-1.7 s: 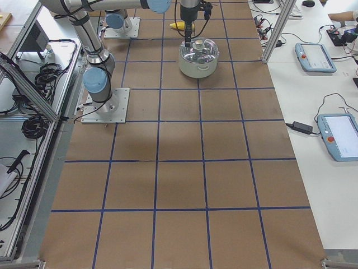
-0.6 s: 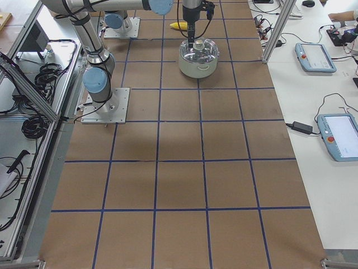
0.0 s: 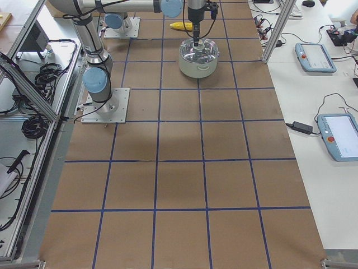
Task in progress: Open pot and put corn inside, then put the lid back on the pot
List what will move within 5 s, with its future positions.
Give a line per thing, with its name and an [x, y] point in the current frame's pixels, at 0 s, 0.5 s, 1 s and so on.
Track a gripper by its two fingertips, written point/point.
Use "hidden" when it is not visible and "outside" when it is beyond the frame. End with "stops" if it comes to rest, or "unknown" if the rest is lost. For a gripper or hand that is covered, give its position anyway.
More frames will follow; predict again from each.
robot's left gripper: outside outside outside outside outside outside outside outside outside/[193, 5] [193, 5]/[194, 12] [192, 13]/[192, 20]
robot's right gripper: [196, 35]/[196, 46] [202, 32]/[203, 43] [201, 33]/[202, 43] [198, 36]/[200, 45] [197, 38]/[199, 46] [196, 41]/[197, 48] [196, 42]/[197, 47] stops

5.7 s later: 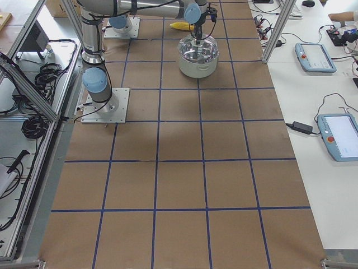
glass pot lid: [197, 47] [205, 47] [212, 47] [213, 47] [211, 48] [205, 50] [200, 53] [195, 55] stops
yellow corn cob: [182, 26] [182, 26] [182, 26] [182, 26] [182, 26] [182, 26] [182, 26] [182, 26] [182, 26] [183, 19] [183, 13]
robot's left gripper: [193, 19]/[192, 25] [193, 17]/[192, 24] [193, 17]/[191, 24] [192, 18]/[189, 25] [191, 18]/[189, 25] [188, 20]/[186, 27] [186, 21]/[184, 27] [185, 22]/[184, 28] [185, 25]/[185, 28] [186, 21]/[186, 22] [184, 11]/[184, 13]
robot's right gripper: [197, 39]/[198, 45] [200, 32]/[201, 37] [211, 36]/[212, 41] [211, 38]/[212, 44] [210, 37]/[211, 43] [209, 39]/[210, 45] [200, 43]/[201, 49] [195, 45]/[196, 51] stops

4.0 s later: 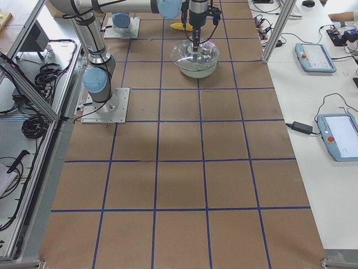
yellow corn cob: [182, 26] [183, 19] [183, 13] [184, 8] [189, 14] [194, 20] [197, 27] [200, 33] [202, 40] [201, 43] [200, 46]
robot's left gripper: [185, 25]/[185, 28] [186, 21]/[186, 22] [184, 11]/[184, 13] [184, 8]/[185, 9] [190, 8]/[191, 9] [198, 19]/[198, 20] [199, 28]/[199, 30] [203, 34]/[204, 36] [204, 39]/[205, 40] [204, 43]/[204, 44] [202, 41]/[205, 46]

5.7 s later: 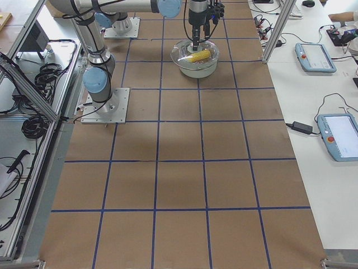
glass pot lid: [195, 55] [196, 51] [197, 47] [197, 43] [197, 45] [197, 46] [198, 47] stops
robot's left gripper: [205, 32]/[207, 41] [203, 16]/[203, 24] outside/[194, 6] outside outside stops
robot's right gripper: [195, 45]/[195, 51] [195, 41]/[195, 47] [196, 33]/[196, 39] [197, 34]/[197, 40] [197, 36]/[198, 42] [198, 39]/[198, 44] [198, 40]/[199, 45] stops

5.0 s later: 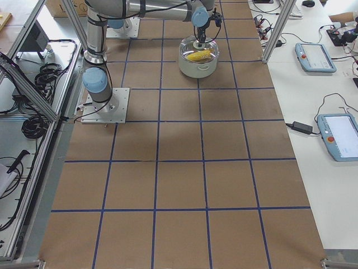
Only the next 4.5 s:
robot's right gripper: [199, 41]/[200, 47] [199, 42]/[200, 47] [199, 42]/[201, 47] [199, 41]/[201, 47] [200, 37]/[203, 47] [211, 35]/[213, 46] [208, 38]/[209, 49] [192, 38]/[192, 50] stops

